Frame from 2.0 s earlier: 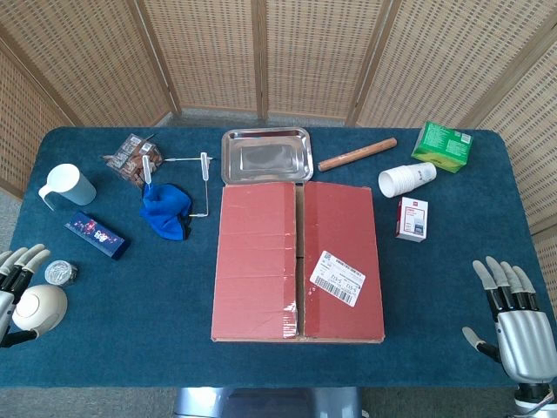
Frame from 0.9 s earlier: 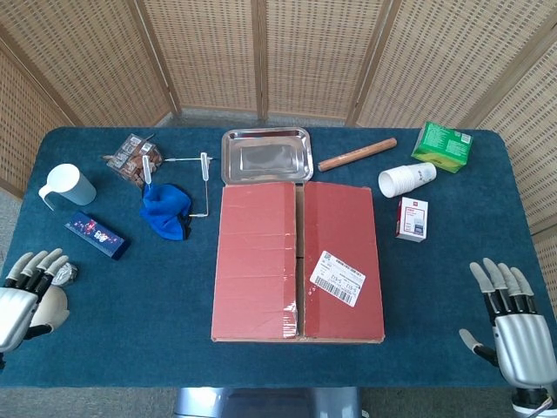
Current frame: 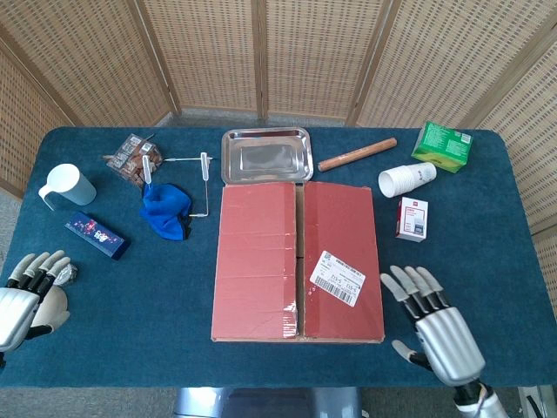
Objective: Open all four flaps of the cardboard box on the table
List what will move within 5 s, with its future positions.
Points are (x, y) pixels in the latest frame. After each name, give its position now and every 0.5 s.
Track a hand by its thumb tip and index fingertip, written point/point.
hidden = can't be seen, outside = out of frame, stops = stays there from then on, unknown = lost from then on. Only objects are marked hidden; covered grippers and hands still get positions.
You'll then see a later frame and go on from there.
right hand: (393, 341)/(381, 275) (370, 338)/(348, 270) (363, 347)/(337, 281) (352, 352)/(323, 288) (339, 352)/(308, 289) (326, 345)/(293, 287) (321, 340)/(288, 282) (321, 333)/(288, 280) (332, 327)/(297, 280) (344, 316)/(314, 274) (354, 311)/(326, 267)

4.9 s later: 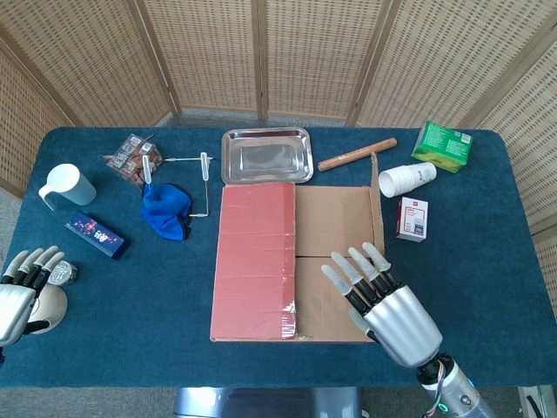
red cardboard box: (298, 261) (307, 260) (310, 259) (316, 259) (321, 259) (317, 262) stops
left hand: (66, 308)/(64, 253) (67, 309)/(66, 254) (68, 310)/(67, 255) (69, 310)/(68, 256) (69, 311)/(69, 257) (69, 310)/(69, 256) (70, 306)/(71, 251) (84, 289)/(90, 235) (133, 274)/(156, 228) (188, 272)/(220, 240) (240, 292)/(271, 265)
right hand: (351, 311)/(323, 267) (368, 310)/(339, 265) (379, 314)/(349, 270) (379, 325)/(360, 272) (388, 327)/(386, 285) (394, 323)/(401, 294) (403, 316)/(411, 285) (434, 303)/(437, 247) (470, 296)/(483, 243) (490, 293)/(510, 243) (497, 293)/(518, 243)

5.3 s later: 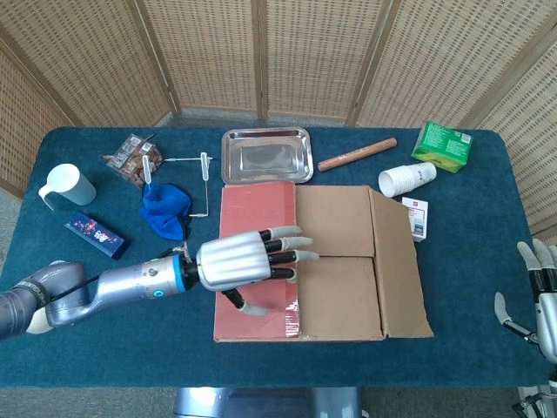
left hand: (266, 312)/(294, 280) (292, 323)/(321, 291) (313, 338)/(340, 305) (320, 344)/(344, 313) (318, 342)/(335, 313) (315, 338)/(324, 309) (319, 342)/(332, 314) (318, 347)/(331, 319) (311, 341)/(319, 311) (297, 331)/(301, 299) (274, 321)/(276, 288)
right hand: (498, 293)/(520, 242) (503, 293)/(525, 243) (507, 293)/(528, 243) (509, 294)/(528, 245) (509, 294)/(527, 245) (508, 294)/(526, 245) (508, 294)/(525, 245) (508, 294)/(526, 245) (508, 295)/(524, 245) (505, 296)/(520, 246) (501, 297)/(514, 247)

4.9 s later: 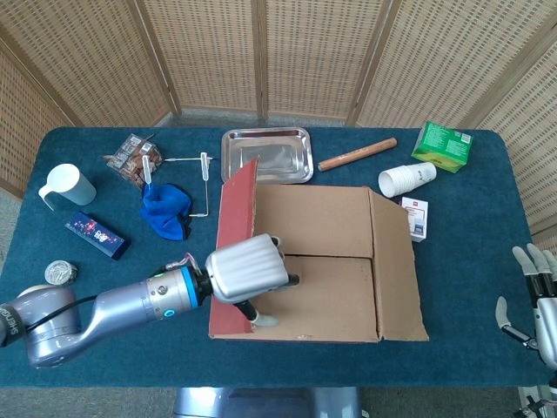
red cardboard box: (314, 262) (312, 262) (301, 261) (289, 261) (281, 262) stops
left hand: (278, 322)/(280, 289) (250, 314)/(248, 282) (222, 305)/(217, 275) (201, 296)/(194, 270) (183, 290)/(175, 268) (176, 285)/(169, 263) (181, 272)/(190, 240) (216, 260)/(251, 217) (251, 265)/(291, 225) (260, 252)/(301, 214) (262, 237)/(305, 197)
right hand: (501, 297)/(514, 247) (499, 298)/(511, 248) (497, 298)/(509, 248) stops

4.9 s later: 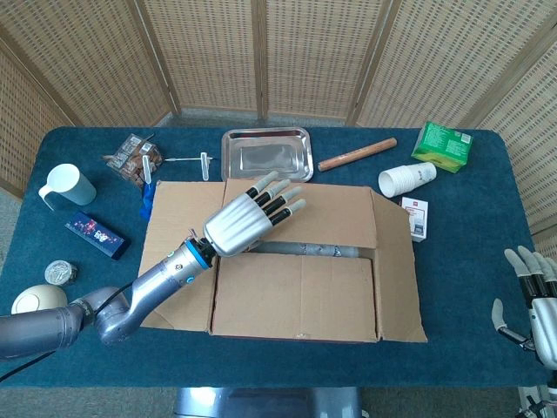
red cardboard box: (279, 259) (278, 256) (279, 253) (280, 243) (281, 238) (281, 239) stops
left hand: (263, 241)/(305, 202) (260, 216)/(307, 176) (268, 181)/(315, 141) (277, 154)/(320, 114) (268, 145)/(305, 103) (265, 162)/(299, 117) (259, 196)/(292, 146) (259, 238)/(289, 195) (266, 261)/(290, 227) (269, 279)/(287, 250) (274, 276)/(282, 251)
right hand: (497, 299)/(507, 250) (496, 299)/(504, 250) (495, 299)/(502, 251) (495, 298)/(502, 250) (491, 298)/(498, 251) (488, 299)/(495, 252) (485, 300)/(492, 253) (484, 300)/(490, 253) (484, 300)/(490, 253) (484, 301)/(489, 253) (480, 302)/(486, 253)

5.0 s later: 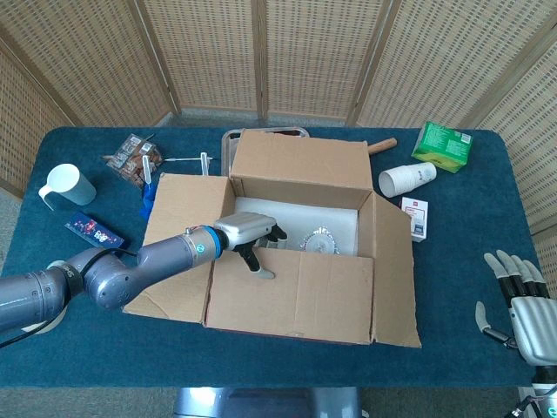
red cardboard box: (280, 243) (280, 243) (280, 245) (280, 245) (280, 246) (280, 246) (280, 246) (281, 257) (283, 273) stops
left hand: (274, 276)/(282, 251) (293, 273)/(287, 253) (305, 274)/(292, 259) (311, 273)/(295, 264) (311, 273)/(297, 268) (311, 284)/(300, 279) (314, 300)/(305, 295) (312, 332)/(307, 326) (307, 348)/(301, 343) (283, 292)/(276, 286) (233, 251)/(222, 244)
right hand: (480, 302)/(486, 253) (479, 302)/(485, 254) (475, 303)/(481, 255) (473, 304)/(477, 256) stops

